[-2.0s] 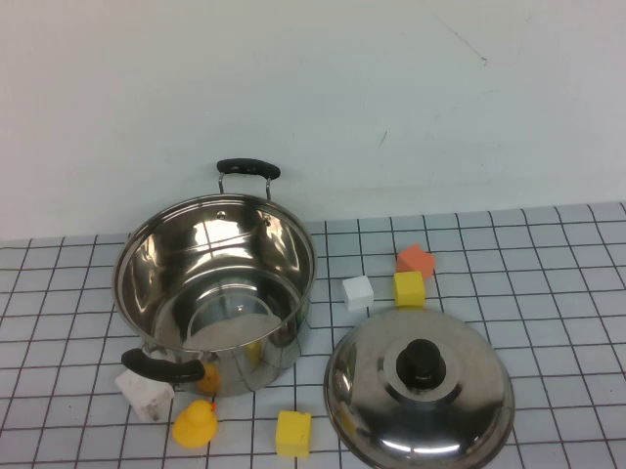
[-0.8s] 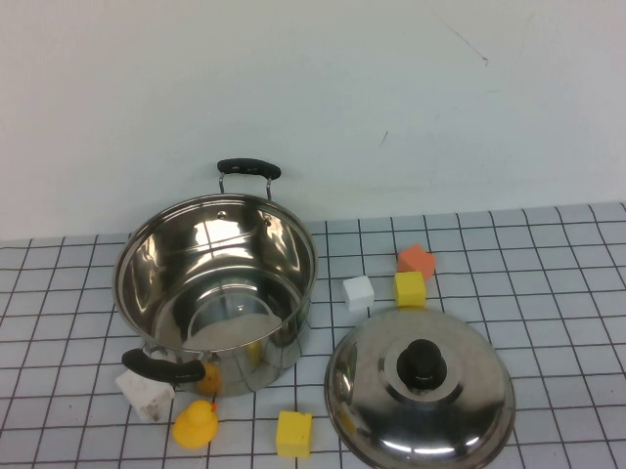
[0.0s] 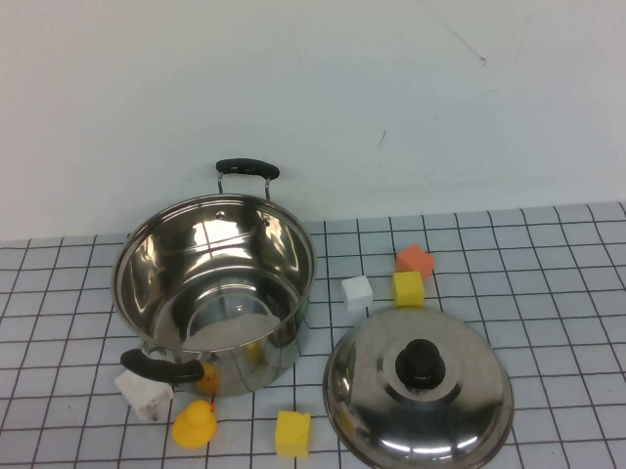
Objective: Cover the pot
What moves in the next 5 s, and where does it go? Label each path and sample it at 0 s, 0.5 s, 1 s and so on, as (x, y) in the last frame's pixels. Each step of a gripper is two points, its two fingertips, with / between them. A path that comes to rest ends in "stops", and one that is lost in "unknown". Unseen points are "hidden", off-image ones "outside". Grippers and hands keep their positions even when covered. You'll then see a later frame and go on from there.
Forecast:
steel pot lid with black knob: (419, 390) (419, 390) (421, 391) (422, 392) (449, 359) (409, 249) (275, 244) (214, 260) (207, 264) (209, 264) (217, 263)
robot's right gripper: outside (495, 283)/(540, 264) (406, 319)/(442, 304) (398, 361)/(432, 345) (435, 320)/(463, 309) (391, 186)/(422, 165) (207, 198)/(233, 180) (166, 210)/(193, 194) (169, 219)/(196, 205) (178, 218)/(205, 205) (183, 217)/(210, 204)

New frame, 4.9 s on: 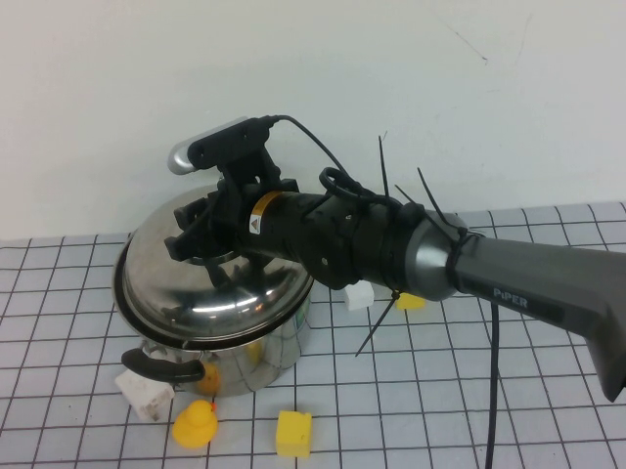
robot's right gripper: (183, 217)/(210, 204) (179, 219)/(206, 207) (178, 223)/(205, 209) (166, 201)/(206, 180) (310, 152)/(310, 152) outside outside outside outside stops

